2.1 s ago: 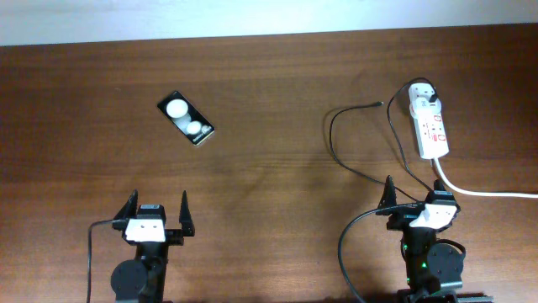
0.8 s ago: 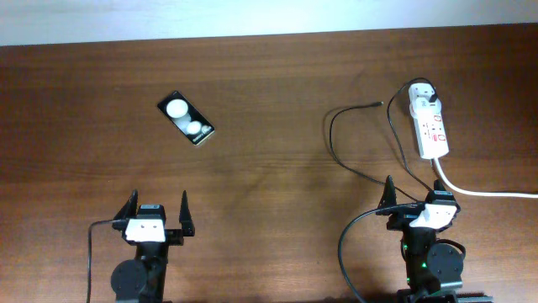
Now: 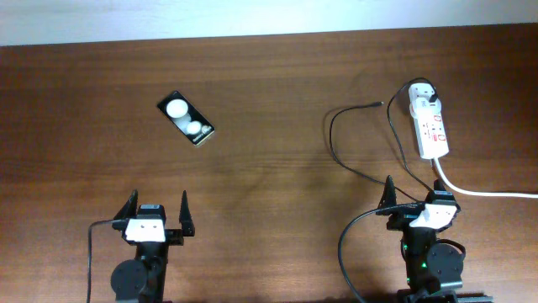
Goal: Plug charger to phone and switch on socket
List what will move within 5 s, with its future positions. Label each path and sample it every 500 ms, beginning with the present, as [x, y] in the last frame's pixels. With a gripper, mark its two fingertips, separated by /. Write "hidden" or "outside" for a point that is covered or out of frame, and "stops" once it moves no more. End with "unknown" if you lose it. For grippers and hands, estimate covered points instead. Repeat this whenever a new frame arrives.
black smartphone: [186, 118] [186, 118] [186, 118] [186, 118] [186, 118] [186, 118] [187, 121] [182, 117] [157, 120] [154, 177] [214, 178]
robot's left gripper: [137, 193]/[183, 193] [135, 181]/[185, 185] [125, 128]/[176, 132] [148, 96]/[193, 96] [149, 79]/[188, 62] [174, 123]/[203, 102] [174, 128]/[200, 110] [178, 131]/[200, 118] [134, 115]/[166, 97] [122, 206]/[157, 188] [211, 185]/[230, 165]

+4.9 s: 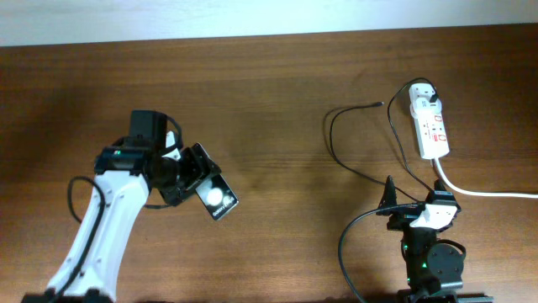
black smartphone: [208, 182] [231, 168] [232, 166] [233, 167] [235, 168] [235, 171] [239, 169] [236, 179] [221, 205] [215, 205] [229, 199]
robot's left gripper: [195, 189]/[217, 171] [223, 178]/[237, 155] [224, 176]/[237, 153] [224, 176]/[237, 153] [226, 177]/[239, 153] [226, 185]/[243, 151] [165, 215]/[201, 207] [209, 219]/[201, 182] [208, 204]/[204, 189] [205, 197]/[205, 196] [226, 163]/[226, 162]
robot's right gripper: [391, 178]/[436, 182] [335, 215]/[348, 204] [312, 196]/[330, 189] [236, 185]/[259, 178] [234, 175]/[243, 172] [237, 177]/[238, 177] [255, 164]/[256, 165] [243, 187]/[244, 187] [226, 207]/[226, 207] [219, 205]/[221, 210] [252, 208]/[281, 226]

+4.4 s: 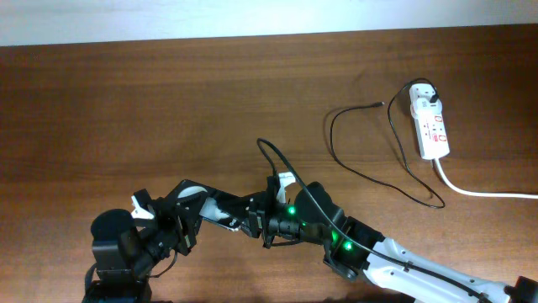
black smartphone: [212, 206] [227, 200] [241, 194] [247, 192] [246, 191] [245, 191] [245, 191] [249, 170] [253, 144] [253, 147] [254, 150]
black charger cable: [387, 151] [387, 151] [387, 151] [387, 151] [381, 160] [379, 165] [382, 164] [375, 178] [367, 196] stops
robot's left gripper: [205, 196]/[204, 195] [211, 165]/[211, 164] [250, 183]/[251, 183] [251, 183]/[251, 183] [249, 182]/[249, 182] [249, 182]/[249, 182] [249, 182]/[249, 182] [255, 160]/[255, 160] [255, 132]/[255, 132] stops
robot's right gripper: [220, 208]/[220, 208] [242, 201]/[259, 223] [330, 141]/[363, 164] [344, 97]/[365, 113] [304, 147]/[307, 147] [288, 141]/[301, 141] [306, 137]/[306, 137] [341, 171]/[342, 171] [286, 217]/[286, 217] [281, 214]/[282, 214] [277, 213]/[277, 213]

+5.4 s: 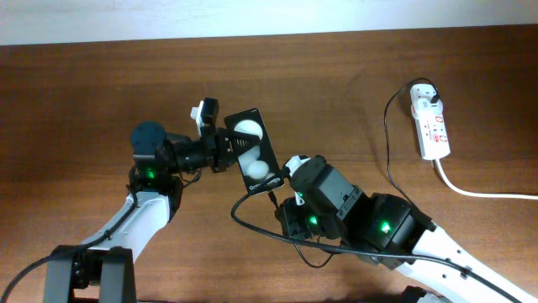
black smartphone: [254, 151] [254, 151] [254, 152] [254, 152] [254, 152] [253, 152] [251, 149] [254, 156] [252, 151] [273, 145] [275, 146]
robot's left gripper: [258, 140]/[258, 139] [258, 140]/[258, 139] [258, 140]/[258, 140] [258, 141]/[258, 140] [258, 140]/[258, 140] [258, 140]/[258, 140] [256, 139]/[256, 138] [259, 145]/[259, 144] [257, 140]/[257, 140] [274, 137]/[274, 137] [286, 95]/[287, 95]
robot's right gripper: [278, 215]/[278, 215] [279, 220]/[279, 220] [278, 219]/[278, 219] [278, 220]/[279, 219] [277, 218]/[277, 217] [277, 216]/[278, 216] [273, 211]/[274, 211] [272, 206]/[280, 203] [265, 210]/[266, 210] [291, 224]/[328, 206] [377, 251]/[421, 228]

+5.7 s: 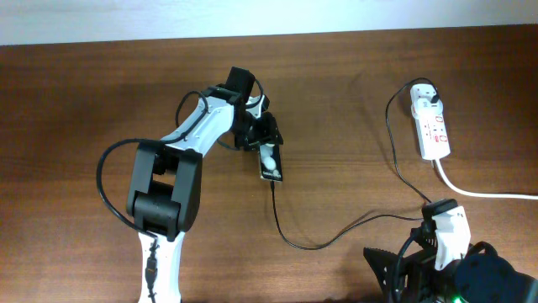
robot's left gripper: [269, 145]/[283, 140] [262, 144]/[292, 134] [246, 146]/[279, 139] [192, 164]/[227, 150] [164, 153]/[215, 151] [99, 180]/[158, 169] [58, 208]/[118, 183] [64, 256]/[125, 233] outside/[111, 292] outside outside
robot's right gripper: [366, 251]/[410, 233] [366, 252]/[410, 233] [366, 252]/[410, 233] [357, 254]/[401, 239] [355, 252]/[399, 237] [351, 250]/[395, 235] [346, 247]/[389, 231] [324, 225]/[353, 217] [327, 204]/[329, 204] [413, 186]/[414, 186] [446, 128]/[446, 128]

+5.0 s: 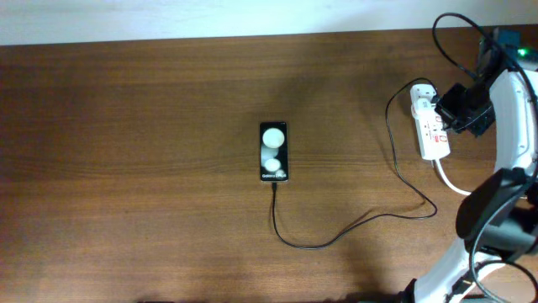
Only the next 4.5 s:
robot's left gripper: outside outside outside outside outside outside outside outside/[110, 288] [105, 206]/[150, 190] [125, 201]/[165, 187]
robot's right gripper: [446, 128]/[446, 128] [446, 119]/[447, 119] [441, 116]/[441, 116] [436, 119]/[436, 119] [440, 127]/[440, 127] [418, 121]/[418, 121] [421, 177]/[421, 177] [429, 190]/[429, 190] [436, 201]/[436, 201] [439, 208]/[439, 208]

